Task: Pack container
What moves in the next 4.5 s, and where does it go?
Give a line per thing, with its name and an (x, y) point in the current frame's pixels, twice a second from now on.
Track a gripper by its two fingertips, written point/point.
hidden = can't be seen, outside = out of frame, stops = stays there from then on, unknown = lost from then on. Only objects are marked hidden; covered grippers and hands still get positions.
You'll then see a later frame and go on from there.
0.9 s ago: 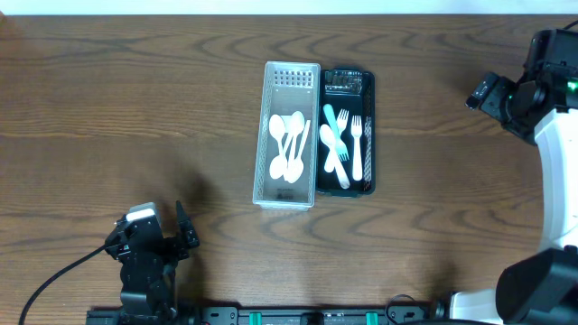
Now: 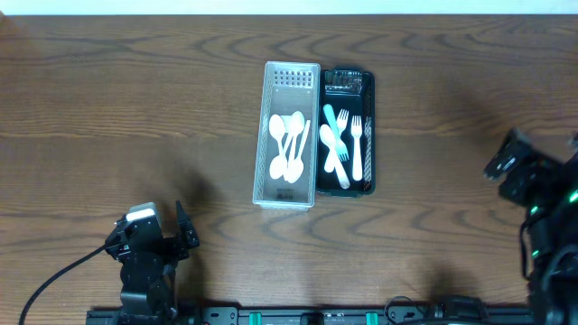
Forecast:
robot's right gripper: (512, 125)/(569, 153) (473, 178)/(518, 201) (457, 195)/(498, 216) (450, 201)/(489, 221) stops

